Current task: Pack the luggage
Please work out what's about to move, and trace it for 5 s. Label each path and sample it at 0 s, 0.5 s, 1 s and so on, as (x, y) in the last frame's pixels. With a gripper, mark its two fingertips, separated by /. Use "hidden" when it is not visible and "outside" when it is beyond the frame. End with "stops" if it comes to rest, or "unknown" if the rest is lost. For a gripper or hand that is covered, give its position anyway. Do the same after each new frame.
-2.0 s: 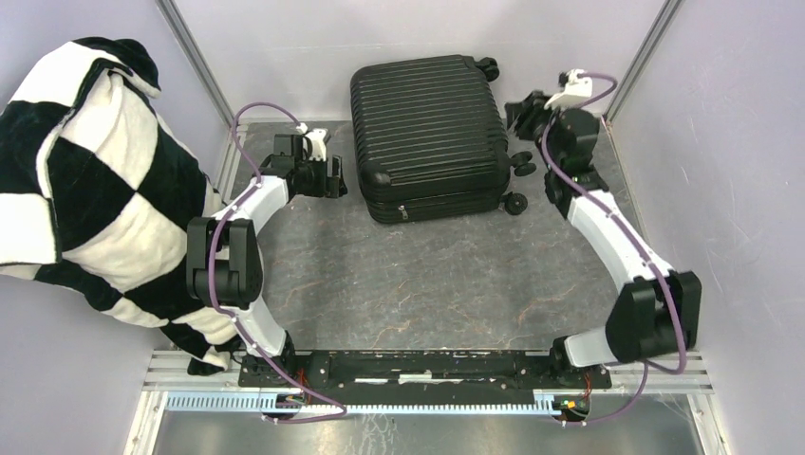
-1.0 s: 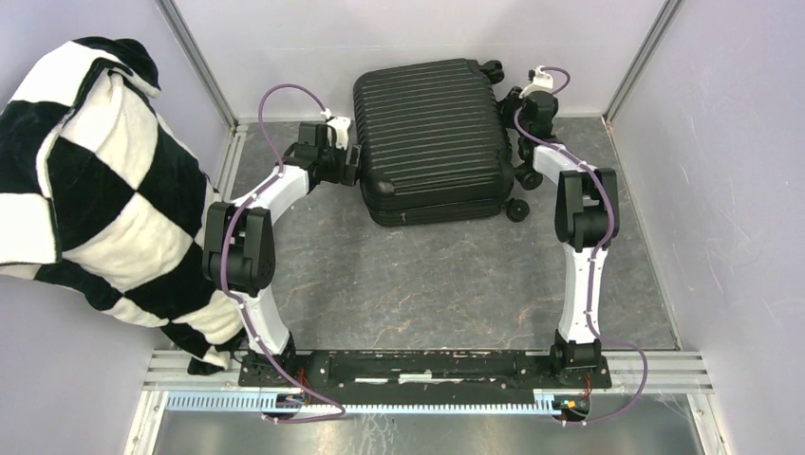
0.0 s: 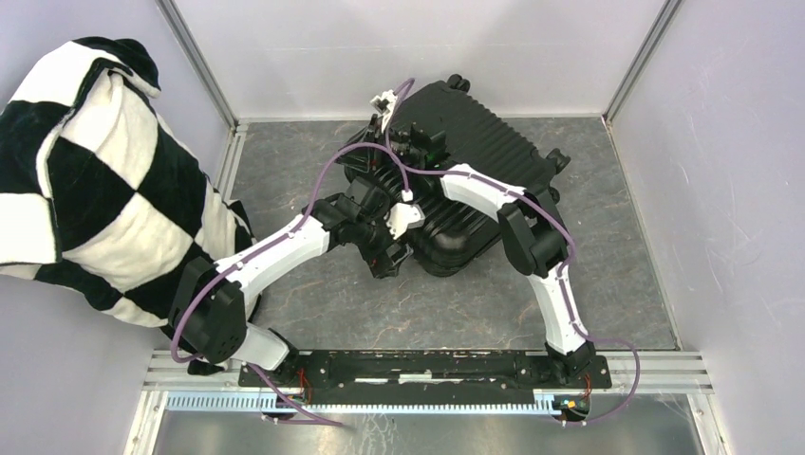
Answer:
black ribbed suitcase: (453, 176) (452, 175) (451, 174) (450, 173) (458, 176) (449, 181) (440, 187) (429, 196) (417, 201) (409, 200) (404, 199)
robot's left gripper: (384, 245)/(397, 274) (360, 189)/(377, 222) (335, 104)/(366, 114) (336, 106)/(367, 111) (350, 143)/(375, 153) (352, 153)/(376, 164) (337, 172)/(362, 183) (302, 185)/(333, 193) (284, 187)/(318, 189) (280, 205)/(315, 206) (279, 205)/(314, 207)
robot's right gripper: (342, 155)/(345, 148) (471, 100)/(482, 98) (533, 180)/(548, 183) (545, 165)/(556, 170) (559, 155)/(567, 159) (573, 185)/(580, 191) (532, 164)/(540, 167) (502, 176)/(511, 177) (504, 223)/(513, 224) (504, 225)/(516, 225) (494, 243)/(503, 240)

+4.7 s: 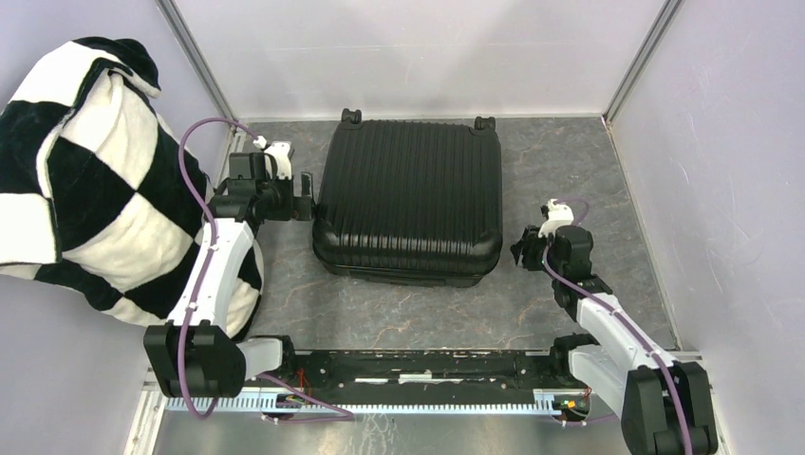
robot's left gripper: (281, 207)/(315, 209) (284, 200)/(318, 208) (284, 215)/(315, 235) (283, 217)/(312, 239) (282, 217)/(312, 238) (295, 204)/(323, 227) (322, 201)/(346, 230) (321, 199)/(347, 226) (313, 193)/(342, 218) (288, 204)/(318, 224) (277, 209)/(307, 226)
robot's right gripper: (512, 246)/(523, 246) (484, 245)/(493, 242) (473, 250)/(486, 243) (465, 266)/(480, 252) (465, 260)/(472, 252) (468, 258)/(468, 258) (470, 263)/(470, 263) (469, 268)/(469, 268) (467, 281)/(470, 277) (463, 280)/(474, 268) (457, 277)/(463, 270)

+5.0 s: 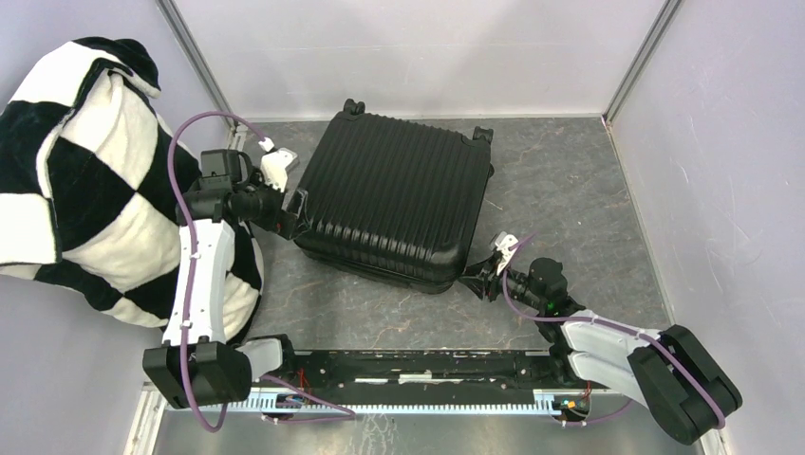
black ribbed suitcase: (394, 200) (391, 197) (391, 197) (392, 197) (396, 198) (396, 203) (396, 205) (397, 205) (408, 195) (416, 191) (416, 191)
robot's left gripper: (276, 209)/(306, 225) (236, 205)/(271, 211) (248, 204)/(283, 208) (252, 201)/(287, 202) (259, 190)/(292, 188) (262, 183)/(296, 182) (253, 185)/(288, 182) (253, 184)/(288, 181) (291, 179)/(325, 185) (270, 195)/(304, 201) (287, 233)/(317, 245)
robot's right gripper: (457, 276)/(462, 270) (455, 272)/(461, 264) (455, 271)/(455, 271) (458, 275)/(458, 275) (449, 288)/(449, 288) (430, 306)/(430, 305) (468, 272)/(479, 268) (476, 240)/(481, 240) (492, 172)/(497, 173) (521, 211)/(537, 215) (495, 248)/(511, 249)

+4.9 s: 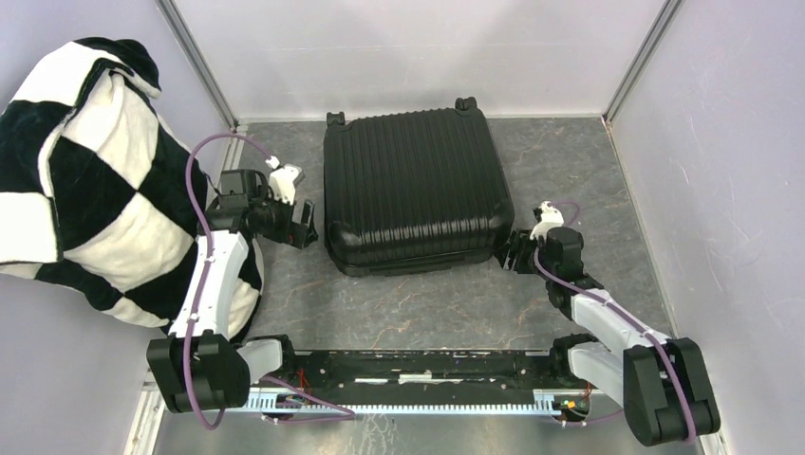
black ribbed suitcase: (416, 191) (415, 189) (413, 188) (411, 184) (411, 182) (413, 182) (414, 180) (414, 178) (413, 177) (412, 175) (407, 171)
robot's left gripper: (286, 225)/(316, 236) (288, 247)/(316, 261) (286, 233)/(314, 245) (292, 227)/(321, 235) (297, 231)/(325, 238) (302, 232)/(328, 237) (301, 231)/(328, 235) (300, 230)/(327, 233) stops
robot's right gripper: (495, 250)/(512, 251) (501, 239)/(516, 239) (521, 225)/(528, 226) (495, 213)/(502, 213) (508, 224)/(521, 226) (494, 237)/(508, 233) (488, 238)/(501, 230) (493, 228)/(493, 228) (502, 222)/(505, 221) (490, 226)/(497, 222) (485, 228)/(485, 228)

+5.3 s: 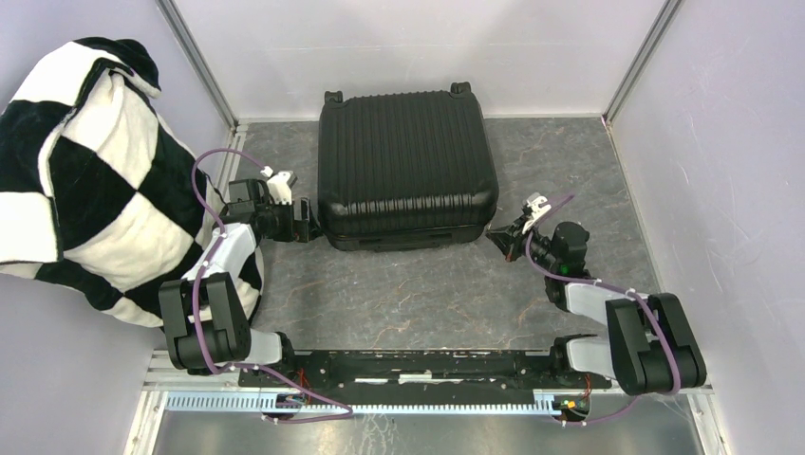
robot's left gripper: (296, 230)/(322, 232) (297, 230)/(322, 232) (298, 209)/(323, 210) (294, 204)/(320, 207) (337, 194)/(360, 217) (400, 184)/(410, 222) (470, 193)/(463, 234) (496, 203)/(477, 233) (496, 195)/(475, 222) (497, 174)/(478, 204) (490, 171)/(473, 202)
robot's right gripper: (486, 232)/(486, 232) (488, 233)/(488, 233) (475, 247)/(475, 247) (487, 242)/(503, 235) (481, 228)/(494, 220) (488, 222)/(489, 220) (488, 223)/(488, 223) (491, 224)/(491, 224) (492, 224)/(492, 224) (489, 226)/(489, 226) (470, 232)/(470, 232)

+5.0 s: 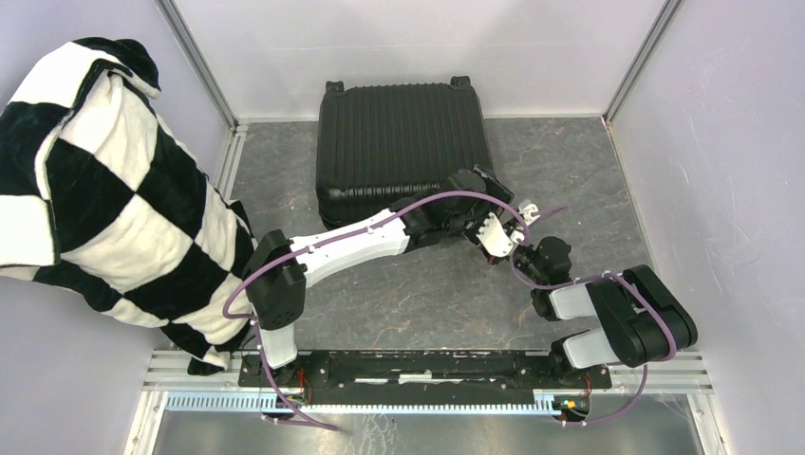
black ribbed suitcase: (402, 162) (402, 164) (401, 165) (401, 165) (411, 166) (428, 166) (433, 166) stops
robot's left gripper: (490, 171)/(472, 202) (464, 116)/(462, 158) (297, 125)/(325, 152) (268, 141)/(300, 158) (282, 168)/(314, 177) (343, 215)/(366, 232) (352, 227)/(373, 245) (351, 222)/(371, 242) (319, 149)/(347, 165) (323, 66)/(355, 72) (340, 77)/(370, 86)
robot's right gripper: (469, 232)/(469, 232) (458, 236)/(458, 236) (460, 237)/(460, 237) (461, 237)/(461, 237) (469, 233)/(469, 233) (501, 219)/(501, 219) (448, 243)/(448, 243) (393, 258)/(395, 256) (488, 206)/(505, 206) (498, 240)/(513, 243) (493, 243)/(507, 246)

